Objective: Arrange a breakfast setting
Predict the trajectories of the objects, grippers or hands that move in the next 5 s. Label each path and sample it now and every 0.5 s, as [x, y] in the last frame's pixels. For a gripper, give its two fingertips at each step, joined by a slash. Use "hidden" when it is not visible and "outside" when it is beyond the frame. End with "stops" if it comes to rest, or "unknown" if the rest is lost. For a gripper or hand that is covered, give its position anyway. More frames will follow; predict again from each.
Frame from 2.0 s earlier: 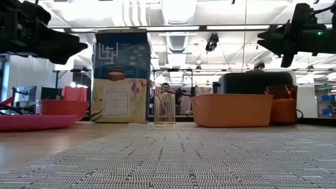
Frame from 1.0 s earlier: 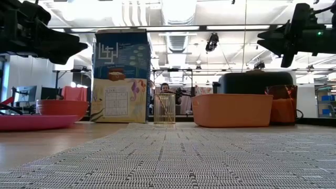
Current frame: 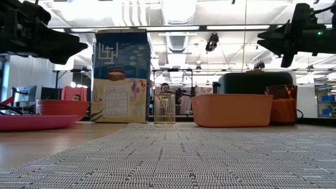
robot's left gripper: [87, 46]/[79, 40] [87, 46]/[79, 40] [87, 46]/[79, 40] [87, 46]/[79, 40] [87, 46]/[79, 40] [87, 46]/[79, 40] [87, 46]/[79, 40] [87, 46]/[79, 40] [87, 46]/[79, 40] [88, 38]/[82, 32] [86, 23]/[79, 13]

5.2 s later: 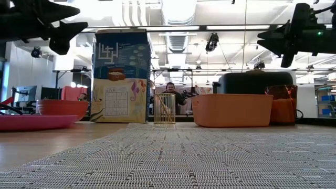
pink plate: [30, 122] [30, 122] [30, 122] [30, 122] [30, 122] [31, 122] [32, 122] [33, 122] [43, 122] [64, 110] [113, 95]
robot's left gripper: [88, 25]/[82, 13] [91, 52]/[94, 42] [76, 86]/[82, 81] [72, 101]/[82, 98] [58, 117]/[66, 117] [49, 126]/[54, 129] [55, 121]/[57, 124] [55, 122]/[56, 123] [58, 122]/[58, 123] [69, 105]/[69, 105] [106, 77]/[106, 77]

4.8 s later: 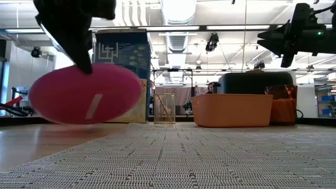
pink plate: [86, 93] [155, 98] [197, 110] [239, 123] [273, 133] [274, 135] stops
robot's left gripper: [90, 73]/[90, 73] [151, 83]/[151, 83] [234, 67]/[234, 67] [263, 88]/[263, 88] [258, 83]/[270, 80] [157, 56]/[153, 60] [116, 84]/[107, 84] [95, 66]/[80, 60] [133, 94]/[131, 92] [148, 88]/[147, 87] [147, 118]/[145, 118]
robot's right gripper: [255, 44]/[255, 48] [255, 44]/[255, 48] [255, 44]/[255, 48] [255, 44]/[255, 48] [255, 44]/[255, 49] [255, 44]/[255, 49] [254, 45]/[254, 49] [254, 46]/[254, 50] [255, 40]/[255, 45] [249, 52]/[249, 58] [237, 24]/[236, 31]

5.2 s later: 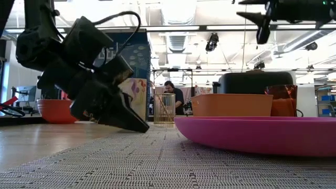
pink plate: [274, 136] [264, 135] [238, 135] [175, 132] [153, 130] [149, 129] [149, 129] [147, 128] [131, 127] [124, 127] [122, 127]
gray woven placemat: [194, 156] [190, 156] [182, 156] [170, 156] [168, 155] [168, 154] [168, 153] [168, 149] [167, 146] stops
orange plastic bin: [232, 110] [232, 110] [232, 110] [231, 110] [230, 110] [230, 110] [229, 110] [224, 110] [219, 110] stops
robot's left gripper: [146, 128]/[145, 129] [140, 133]/[139, 133] [109, 146]/[106, 146] [69, 141]/[65, 141] [77, 137]/[73, 138] [80, 136]/[77, 137] [79, 136]/[76, 137] [78, 135]/[75, 136] [79, 130]/[77, 132] [79, 129]/[77, 131] [79, 126]/[77, 129]
robot's right gripper: [233, 10]/[231, 17] [231, 0]/[228, 9] [224, 13]/[222, 21] [219, 34]/[219, 41] [245, 65]/[247, 68] [280, 116]/[281, 116] [292, 140]/[292, 140] [261, 132]/[262, 132] [256, 131]/[257, 130] [254, 130]/[255, 130] [257, 117]/[258, 118]

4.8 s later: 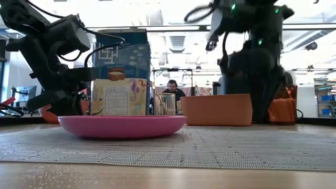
pink plate: [122, 127] [122, 127] [131, 126] [133, 125] [142, 125] stops
gray woven placemat: [167, 145] [167, 145] [166, 139] [165, 139] [168, 140] stops
robot's left gripper: [79, 127]/[77, 129] [79, 126]/[77, 129] [83, 125]/[82, 127] [83, 123]/[82, 125] [87, 113]/[86, 114] [82, 102]/[81, 103] [93, 95]/[93, 96] [78, 92]/[81, 98] [73, 96]/[77, 102] [69, 107]/[72, 113] [68, 112]/[68, 113]
robot's right gripper: [260, 120]/[261, 120] [269, 138]/[270, 138] [260, 143]/[260, 143] [263, 142]/[263, 142] [262, 128]/[262, 128] [257, 122]/[260, 122] [253, 122]/[257, 121] [255, 122]/[259, 121] stops

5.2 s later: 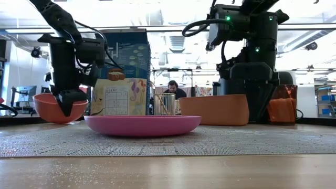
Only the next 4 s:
red bowl: [60, 109] [76, 97] [92, 86] [115, 85] [136, 69] [147, 58] [153, 54] [162, 49] [204, 75]
robot's left gripper: [66, 115]/[67, 115] [77, 93]/[77, 93] [73, 79]/[73, 79] [88, 88]/[88, 88] [100, 71]/[99, 71] [114, 55]/[114, 55] [117, 52]/[117, 52] [150, 29]/[140, 29] [152, 34]/[135, 33]
robot's right gripper: [256, 122]/[259, 121] [257, 122]/[258, 121] [214, 86]/[213, 87] [179, 27]/[175, 32] [183, 39]/[174, 41] [183, 44]/[175, 45] [185, 37]/[184, 37] [182, 34]/[182, 34] [218, 63]/[218, 63]

